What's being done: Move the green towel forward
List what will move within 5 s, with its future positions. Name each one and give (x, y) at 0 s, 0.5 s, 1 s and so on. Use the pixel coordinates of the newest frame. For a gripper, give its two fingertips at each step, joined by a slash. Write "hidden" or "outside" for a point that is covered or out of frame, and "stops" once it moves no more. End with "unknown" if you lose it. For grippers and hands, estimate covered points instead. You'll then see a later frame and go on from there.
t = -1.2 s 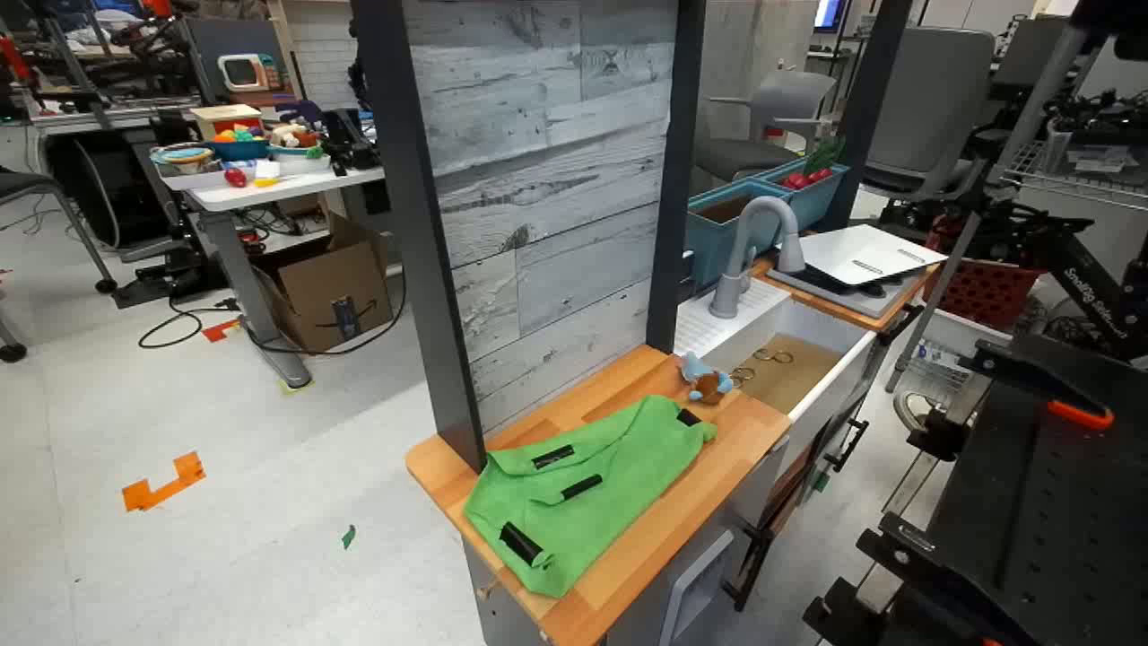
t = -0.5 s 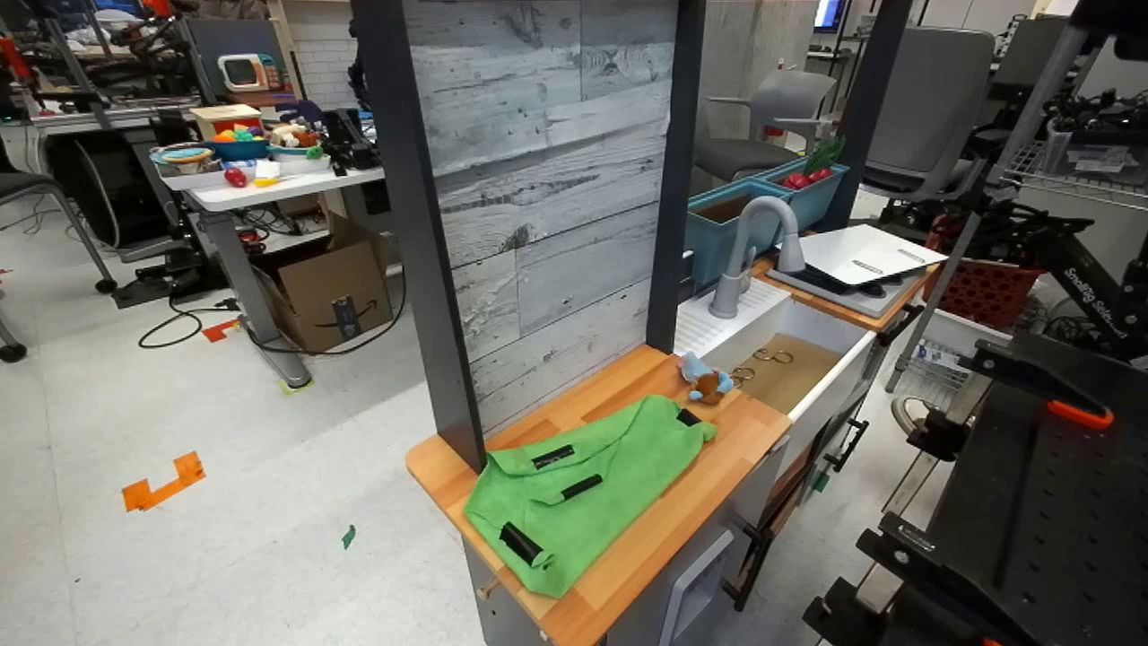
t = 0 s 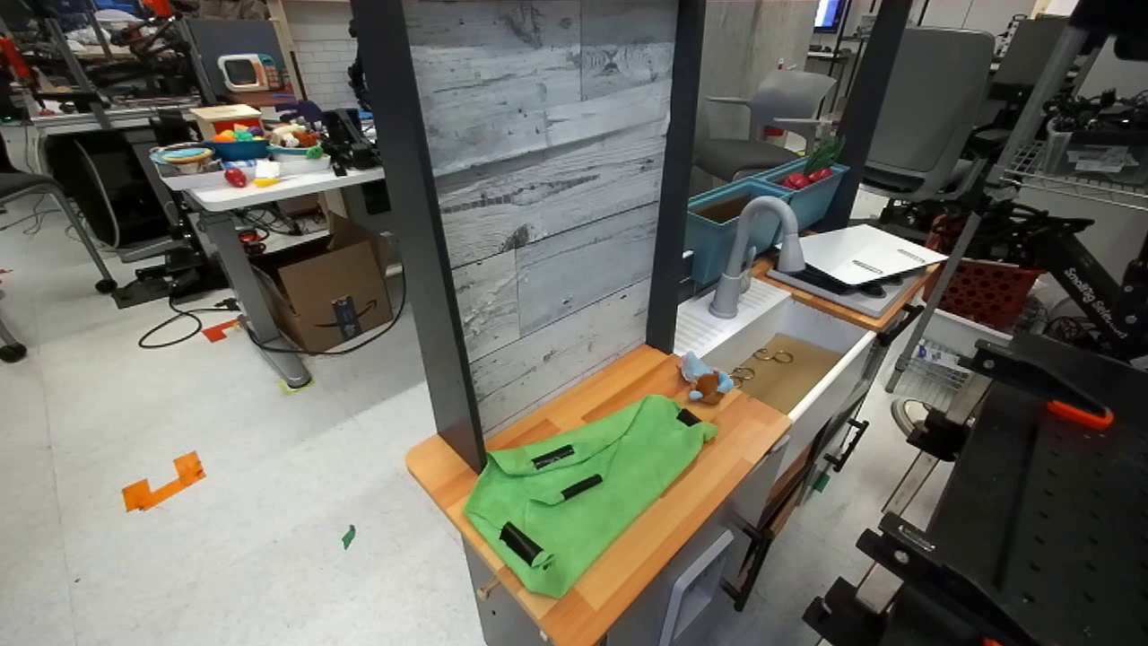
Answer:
gripper: outside/(1103, 22) (1088, 7)/(1079, 37) (928, 138)/(884, 190) (832, 249)/(791, 307) (734, 330)/(690, 389) (672, 387)/(622, 449) (655, 421)/(606, 485) (657, 415)/(608, 478) (647, 419)/(600, 484) (634, 434)/(589, 497) (619, 453)/(575, 515)

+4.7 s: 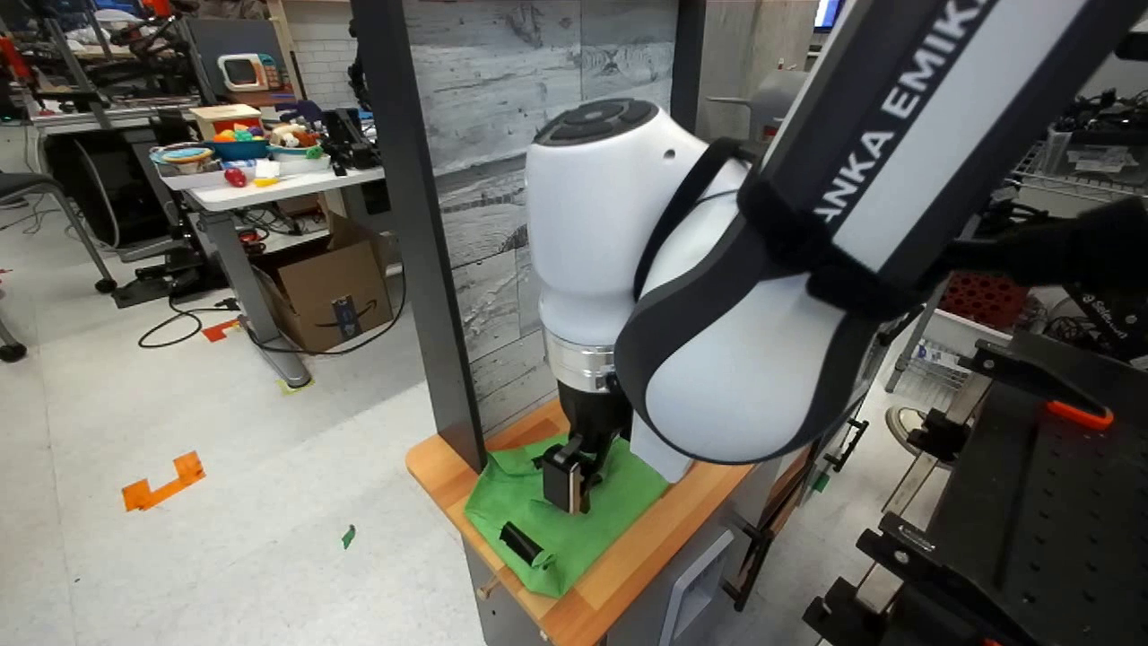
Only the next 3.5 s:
green towel with black strips: (583, 488) (583, 488) (588, 477) (601, 456) (615, 435) (611, 427) (601, 429) (599, 431)
gripper: (627, 439)/(582, 502) (616, 462)/(573, 523) (621, 466)/(579, 521) (635, 444)/(592, 490) (645, 430)/(600, 468) (637, 420)/(592, 456) (624, 422)/(578, 459) (625, 422)/(579, 459)

